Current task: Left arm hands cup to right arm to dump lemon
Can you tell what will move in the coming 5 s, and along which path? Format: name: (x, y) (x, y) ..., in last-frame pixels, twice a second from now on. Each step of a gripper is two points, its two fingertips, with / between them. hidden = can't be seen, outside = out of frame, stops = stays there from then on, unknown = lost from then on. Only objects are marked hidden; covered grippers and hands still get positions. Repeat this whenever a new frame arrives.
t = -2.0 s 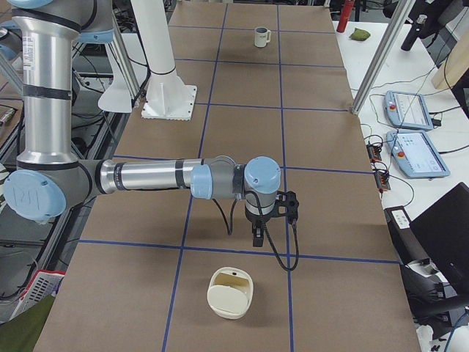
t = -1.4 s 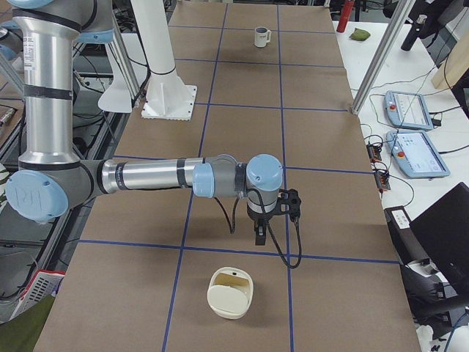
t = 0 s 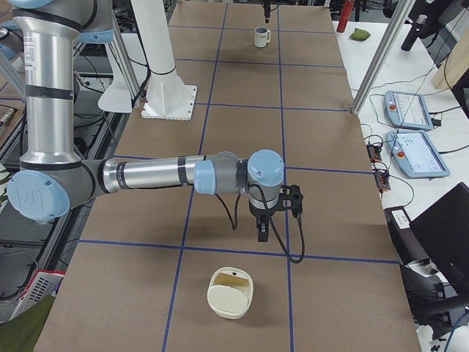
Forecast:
white mug: (262, 37) (262, 37) (262, 37) (262, 37) (264, 36) (273, 33) (282, 31) (282, 47) (281, 55) (281, 64) (284, 72)
robot's left gripper: (265, 20)/(266, 27) (263, 27)/(264, 33) (261, 31)/(262, 37) (261, 36)/(261, 37) (263, 34)/(263, 34) (271, 26)/(271, 27) (280, 29)/(280, 30) (279, 44)/(279, 44) (275, 52)/(276, 52) (276, 60)/(277, 60) (278, 68)/(278, 68)
robot's right gripper: (260, 211)/(262, 237) (260, 211)/(261, 237) (260, 212)/(261, 237) (260, 211)/(262, 237) (267, 205)/(270, 231) (274, 190)/(279, 215) (274, 180)/(281, 203) (283, 156)/(295, 176) (287, 132)/(297, 148) (278, 110)/(290, 125) (266, 94)/(279, 106)

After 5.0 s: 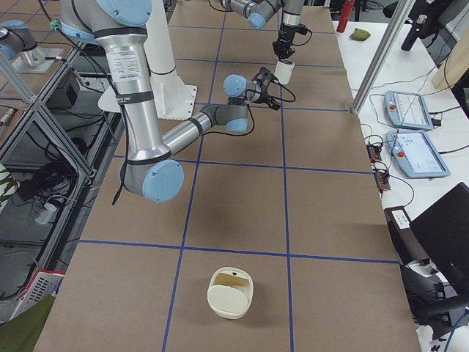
white mug: (284, 72) (279, 77) (274, 82) (270, 84) (266, 86) (265, 87) (263, 87) (262, 88) (262, 89) (263, 90) (265, 92)
robot's left gripper: (278, 68)/(278, 69) (274, 73)/(274, 74) (269, 78)/(269, 78) (263, 81)/(264, 81) (261, 82)/(262, 82) (259, 83)/(260, 83) (257, 84)/(258, 84) (257, 84)/(258, 84) (256, 83)/(258, 85) (253, 78)/(262, 85) (256, 76)/(266, 82)
robot's right gripper: (266, 94)/(279, 106) (256, 88)/(268, 97) (254, 86)/(267, 95) (254, 87)/(267, 96) (254, 87)/(266, 97) (253, 87)/(266, 96) (254, 87)/(266, 96) (253, 87)/(266, 96) (254, 87)/(266, 96) (255, 88)/(266, 96) (259, 92)/(270, 100)

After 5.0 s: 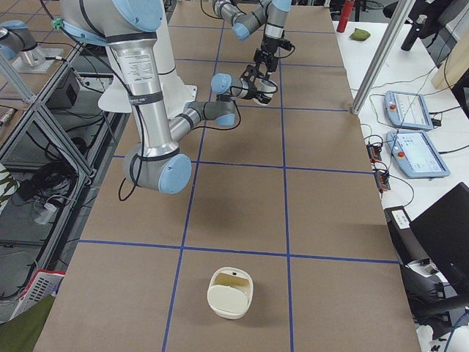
white mug: (265, 92) (283, 117) (284, 148) (276, 181) (265, 207) (249, 223) (233, 239) (228, 243) (230, 244) (235, 246) (235, 247)
robot's left gripper: (256, 75)/(266, 82) (263, 71)/(274, 76) (266, 68)/(276, 74) (268, 66)/(279, 71) (270, 65)/(281, 70) (271, 64)/(282, 69) (273, 63)/(284, 68) (277, 61)/(288, 65) (280, 60)/(291, 64) stops
robot's right gripper: (260, 92)/(271, 100) (279, 115)/(289, 124) (284, 143)/(293, 156) (276, 175)/(284, 194) (260, 200)/(264, 224) (244, 216)/(245, 241) (233, 224)/(231, 246) (228, 229)/(223, 244) (235, 233)/(229, 245) (240, 237)/(233, 245) (240, 241)/(232, 245)

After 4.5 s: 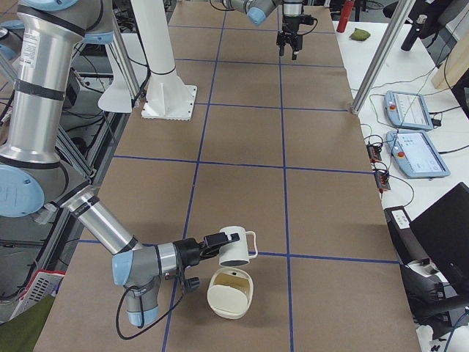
white mug: (234, 246) (235, 247) (236, 248) (237, 249) (235, 249) (235, 245) (235, 242) (237, 237) (247, 229) (257, 221) (271, 202)
robot's right gripper: (240, 237)/(232, 246) (240, 241)/(233, 245) (240, 243)/(233, 241) (243, 246)/(235, 239) (241, 248)/(234, 238) (242, 242)/(235, 235) (240, 235)/(235, 236) (236, 227)/(234, 240) (233, 223)/(234, 244) (246, 214)/(249, 239) (277, 183)/(281, 208)

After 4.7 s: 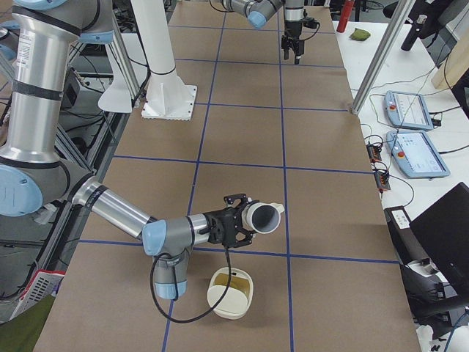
white mug: (262, 217) (280, 188) (298, 159) (315, 129) (297, 109) (280, 90) (276, 86) stops
robot's left gripper: (286, 63)/(296, 67) (287, 65)/(295, 69) (287, 65)/(295, 69) (287, 65)/(295, 68) (287, 64)/(295, 68) (284, 61)/(292, 64) (281, 61)/(289, 64) (277, 64)/(285, 67) (271, 69)/(278, 73) (269, 73)/(275, 77) (272, 78)/(276, 81)
robot's right gripper: (260, 201)/(264, 227) (291, 164)/(297, 188) (309, 141)/(320, 159) (308, 129)/(318, 139) (289, 113)/(298, 119) (276, 92)/(284, 96) (272, 88)/(279, 92) stops

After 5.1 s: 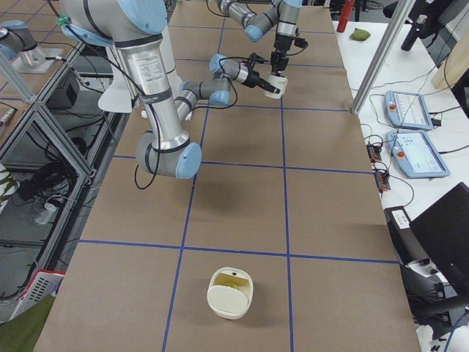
white mug: (276, 86) (276, 86) (276, 86) (276, 86) (276, 86) (277, 86) (283, 80) (288, 74) (294, 68) (296, 56) (297, 44)
robot's left gripper: (272, 79)/(276, 81) (273, 80)/(276, 82) (273, 80)/(276, 82) (273, 80)/(276, 82) (273, 81)/(275, 82) (273, 82)/(273, 82) (274, 81)/(274, 81) (282, 72)/(282, 73) (292, 66)/(293, 66) (307, 51)/(307, 51) (306, 39)/(306, 39)
robot's right gripper: (272, 87)/(279, 92) (272, 87)/(280, 92) (272, 87)/(279, 92) (272, 87)/(279, 92) (272, 87)/(280, 92) (271, 87)/(280, 92) (271, 88)/(280, 93) (271, 89)/(280, 94) (275, 94)/(284, 101) (286, 115)/(297, 124) (289, 135)/(298, 149)

